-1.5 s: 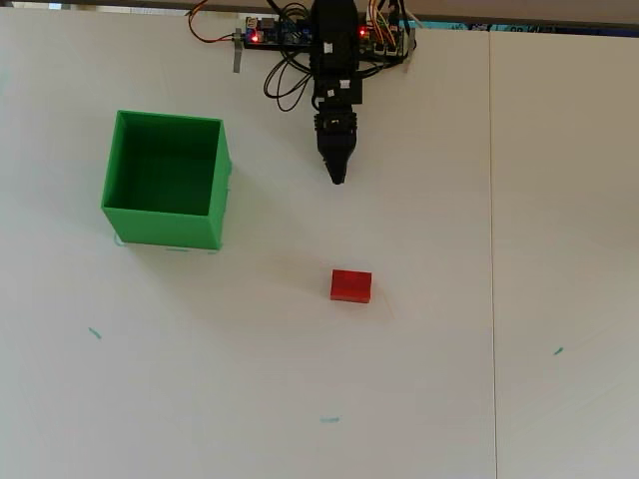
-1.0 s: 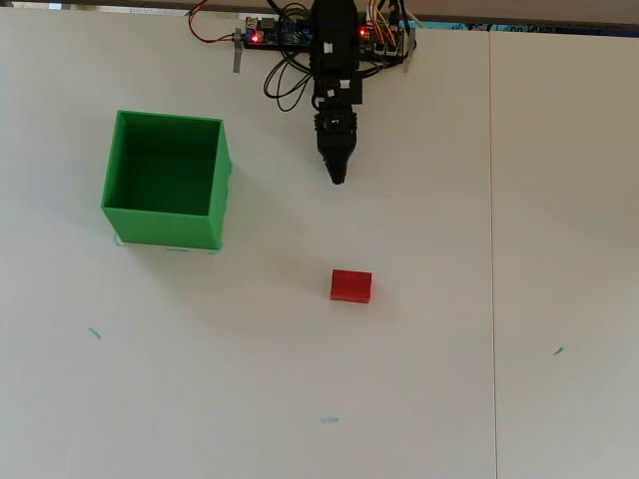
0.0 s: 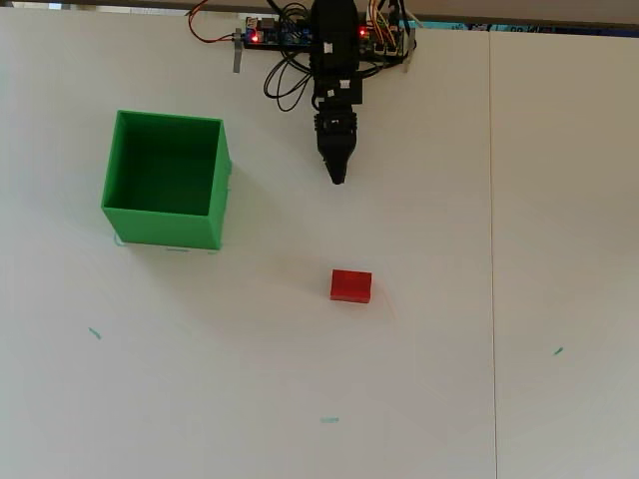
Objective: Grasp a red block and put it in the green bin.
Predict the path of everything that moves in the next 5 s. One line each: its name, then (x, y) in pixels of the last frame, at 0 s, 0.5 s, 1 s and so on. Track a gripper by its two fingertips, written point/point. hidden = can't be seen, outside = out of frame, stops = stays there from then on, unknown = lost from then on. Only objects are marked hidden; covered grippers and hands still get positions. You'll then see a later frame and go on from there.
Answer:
black gripper: (338, 184)/(337, 180) (329, 193)/(329, 189) (319, 202)/(320, 198) (323, 219)/(324, 215) (347, 249)/(346, 244) (370, 278)/(368, 272) (354, 279)/(354, 267) (366, 287)/(366, 264) (368, 297)/(368, 263) (373, 306)/(373, 264) (377, 313)/(375, 268)

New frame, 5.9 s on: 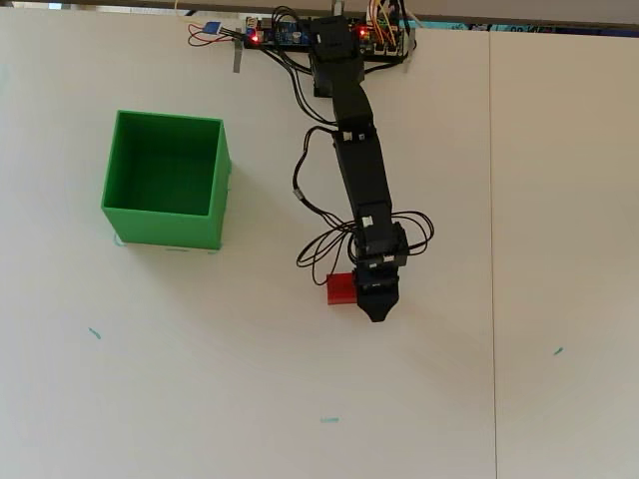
black gripper: (377, 320)/(373, 274) (386, 321)/(378, 276) (390, 319)/(381, 275) (390, 315)/(381, 270) (386, 314)/(377, 269) (381, 312)/(373, 268) (377, 312)/(369, 268) (372, 312)/(365, 269) (361, 313)/(357, 270) (374, 314)/(360, 272) (379, 318)/(359, 275)

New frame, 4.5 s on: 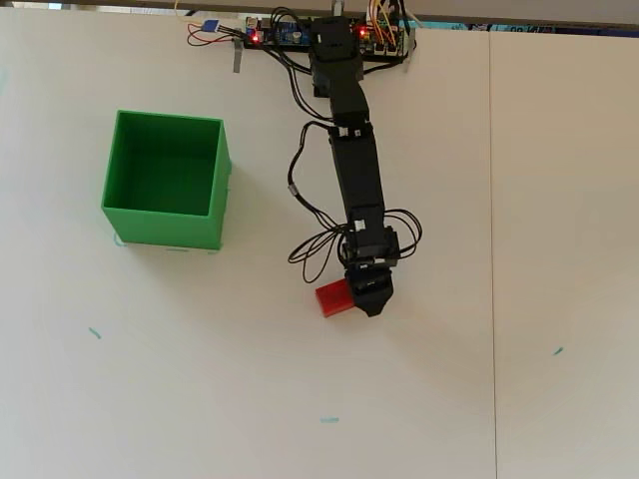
black gripper: (374, 314)/(360, 272) (379, 318)/(359, 275) (387, 318)/(366, 275) (396, 316)/(373, 273) (406, 315)/(380, 271) (411, 314)/(384, 270) (400, 317)/(377, 272) (390, 320)/(370, 275) (390, 322)/(374, 276) (394, 324)/(381, 277) (409, 319)/(394, 274)

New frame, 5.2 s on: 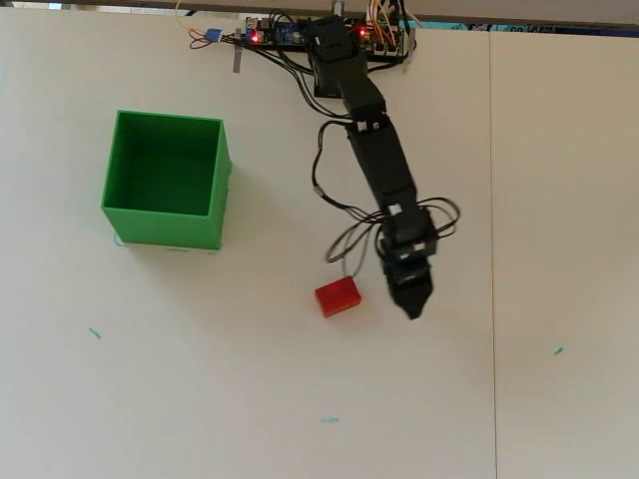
red block: (337, 296) (337, 296) (337, 296) (336, 297) (333, 298) (333, 298) (333, 298) (333, 298) (327, 300) (315, 303) (309, 305)
black gripper: (414, 317)/(399, 272) (376, 325)/(364, 277) (385, 322)/(361, 277) (382, 321)/(354, 277) (372, 324)/(346, 279) (383, 322)/(351, 279) (377, 321)/(352, 277) (389, 318)/(354, 278) (382, 318)/(346, 279) (363, 320)/(332, 280) (348, 317)/(326, 276)

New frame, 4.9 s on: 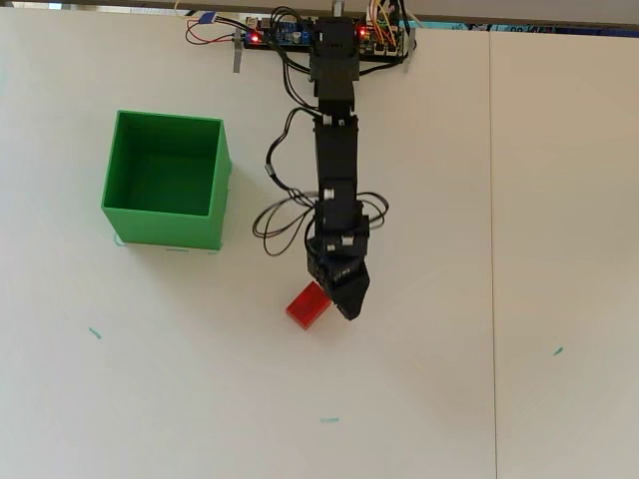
black gripper: (351, 317)/(324, 277) (339, 314)/(334, 271) (336, 313)/(346, 270) (329, 299)/(366, 278) (332, 283)/(377, 289) (324, 278)/(365, 293) (297, 281)/(334, 299) (285, 283)/(321, 302) (280, 286)/(316, 306) (281, 289)/(316, 311) (277, 292)/(318, 307)

